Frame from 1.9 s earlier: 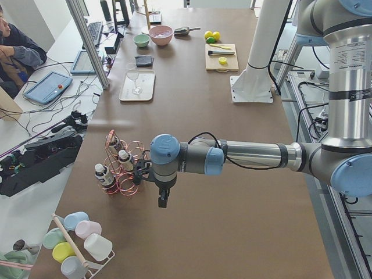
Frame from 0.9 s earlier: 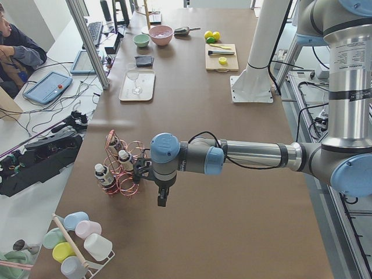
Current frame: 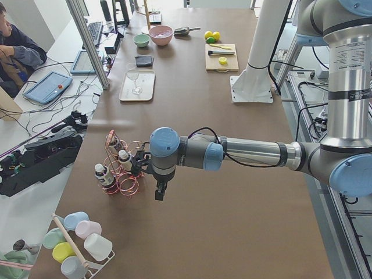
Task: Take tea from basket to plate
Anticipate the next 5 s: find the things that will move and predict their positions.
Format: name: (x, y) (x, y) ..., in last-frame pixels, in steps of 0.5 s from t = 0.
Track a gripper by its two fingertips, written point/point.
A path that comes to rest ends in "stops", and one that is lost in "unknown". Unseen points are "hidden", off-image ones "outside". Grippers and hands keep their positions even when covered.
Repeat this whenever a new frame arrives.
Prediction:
robot's left gripper: (161, 196)/(166, 175) (158, 191)/(165, 171) (149, 178)/(160, 160) (143, 172)/(159, 157) (129, 161)/(151, 152) (111, 142)/(135, 138) (90, 133)/(115, 129) stops

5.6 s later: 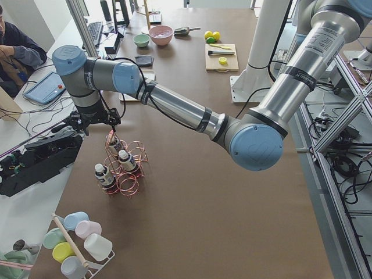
copper wire basket: (124, 167) (124, 167) (124, 167) (124, 167) (126, 167) (128, 168) (130, 168) (134, 157) (142, 143) (155, 122) (168, 102)
white-capped tea bottle: (117, 148) (117, 148) (117, 148) (117, 148) (118, 149) (118, 149) (119, 150) (123, 140) (131, 127) (146, 107) (160, 88)
white-capped tea bottle: (106, 178) (106, 178) (106, 178) (106, 178) (109, 179) (111, 179) (114, 180) (119, 169) (127, 154) (143, 132) (158, 111)
white-capped tea bottle: (129, 163) (129, 163) (129, 163) (129, 163) (131, 163) (133, 162) (135, 162) (140, 152) (148, 138) (161, 118) (175, 98)
robot's left gripper: (89, 134)/(114, 131) (92, 135)/(116, 132) (97, 137)/(119, 135) (98, 140)/(119, 138) (103, 140)/(120, 139) (105, 144)/(119, 144) (109, 142)/(114, 142) (113, 132)/(119, 132) (124, 112)/(130, 112) (147, 86)/(152, 86) (163, 69)/(167, 69)
robot's right gripper: (189, 4)/outside (189, 4)/outside (189, 8)/(189, 3) (190, 12)/(189, 6) (189, 7)/(189, 2) stops

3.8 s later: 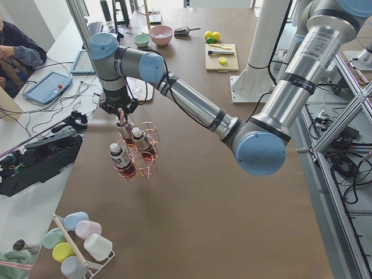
copper wire basket: (138, 149) (151, 128) (164, 108) (177, 89) (180, 87) (183, 85) (186, 84) stops
white-capped tea bottle: (127, 133) (141, 113) (156, 94) (169, 75) (172, 74) (175, 72) stops
white-capped tea bottle: (123, 160) (138, 139) (154, 117) (168, 97) (172, 94) (175, 92) (178, 90) stops
white-capped tea bottle: (144, 144) (157, 124) (171, 104) (183, 86) (186, 84) (189, 81) stops
robot's left gripper: (121, 119)/(126, 119) (140, 93)/(145, 93) (158, 74)/(163, 74) (172, 62)/(176, 62) (181, 55)/(185, 55) (182, 53)/(186, 53) (179, 55)/(183, 55) stops
robot's right gripper: (189, 5)/outside (189, 5)/outside (189, 5)/outside (189, 5)/outside (189, 6)/(189, 0) (188, 8)/(188, 3) (178, 8)/(177, 3) (168, 20)/(164, 16) (170, 37)/(163, 33) (172, 44)/(164, 41) (173, 52)/(164, 49)

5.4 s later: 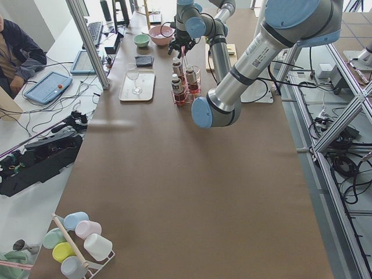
copper wire basket: (187, 84) (187, 84) (187, 84) (187, 84) (186, 84) (186, 84) (186, 84) (185, 84) (180, 84) (176, 85) (164, 96)
white-capped tea bottle: (178, 71) (178, 71) (178, 71) (177, 70) (173, 61) (168, 52) (162, 44) (153, 44) (147, 53) (142, 62) (140, 67)
white-capped tea bottle: (178, 90) (178, 90) (178, 90) (178, 90) (178, 90) (178, 90) (178, 90) (177, 90) (172, 91) (167, 93) (154, 106)
white-capped tea bottle: (192, 80) (192, 80) (192, 80) (192, 80) (192, 80) (191, 80) (191, 80) (191, 79) (186, 80) (182, 81) (171, 93)
robot's left gripper: (180, 56)/(184, 56) (181, 56)/(184, 56) (181, 56)/(184, 56) (181, 56)/(184, 56) (181, 56)/(184, 56) (181, 56)/(184, 56) (181, 56)/(184, 56) (180, 55)/(184, 55) (177, 52)/(181, 52) (170, 55)/(174, 55) (156, 66)/(160, 66)
robot's right gripper: (178, 58)/(169, 55) (179, 60)/(170, 56) (177, 61)/(171, 58) (177, 63)/(173, 61) (176, 52)/(172, 51) (170, 40)/(166, 39) (159, 25)/(156, 24) (150, 28)/(147, 26) (140, 40)/(138, 37) (138, 51)/(136, 48) (138, 54)/(136, 52)

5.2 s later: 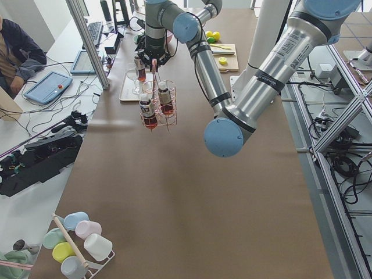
copper wire basket: (159, 102) (149, 119) (138, 136) (129, 152) (127, 159) (124, 166) (123, 172) stops
white-capped tea bottle: (148, 112) (136, 129) (124, 147) (113, 163) (110, 171) (107, 178) (105, 185) stops
white-capped tea bottle: (166, 98) (155, 115) (145, 131) (135, 147) (132, 155) (130, 162) (128, 168) stops
robot's left gripper: (151, 71)/(156, 72) (134, 89)/(139, 89) (122, 107)/(127, 107) (109, 127)/(114, 127) (102, 143)/(107, 143) (101, 150)/(107, 150) (103, 153)/(108, 153) (102, 153)/(110, 153) (94, 150)/(117, 149) (112, 169)/(134, 158) (146, 191)/(154, 170)
robot's right gripper: (138, 54)/(136, 52) (138, 54)/(136, 52) (139, 54)/(135, 49) (139, 50)/(133, 43) (145, 36)/(140, 29) (155, 22)/(153, 14) (166, 20)/(166, 13) (179, 12)/(180, 5) (185, 8)/(186, 3) (188, 6)/(189, 1) (189, 4)/outside

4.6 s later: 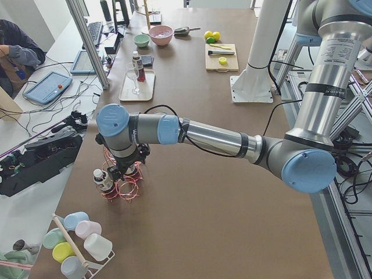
robot's left gripper: (123, 178)/(142, 163) (153, 195)/(157, 172) (162, 205)/(162, 183) stops

